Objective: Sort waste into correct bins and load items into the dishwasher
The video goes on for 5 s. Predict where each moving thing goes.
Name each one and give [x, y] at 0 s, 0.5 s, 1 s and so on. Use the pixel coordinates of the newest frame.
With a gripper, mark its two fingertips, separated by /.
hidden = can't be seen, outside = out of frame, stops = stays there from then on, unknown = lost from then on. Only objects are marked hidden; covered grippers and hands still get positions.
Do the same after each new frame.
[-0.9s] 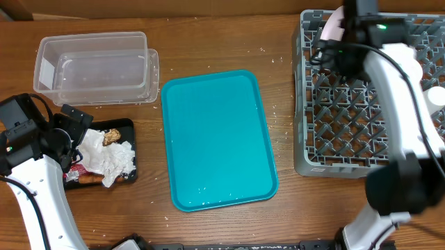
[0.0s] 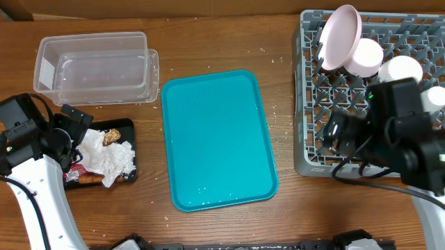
robot's left gripper: [70, 152]/[86, 118] [70, 152]/[86, 118] [70, 152]/[86, 118] [70, 152]/[86, 118] [70, 152]/[85, 118] [70, 152]/[85, 118] [70, 152]/[86, 118] [70, 152]/[86, 118] [76, 163]/[92, 128] [111, 138]/[142, 125] [121, 143]/[154, 139]
robot's right gripper: [325, 132]/[367, 144] [312, 149]/[353, 162] [304, 123]/[342, 130] [305, 126]/[339, 126] [309, 138]/[342, 131] [314, 143]/[348, 137] [320, 141]/[354, 138] stops

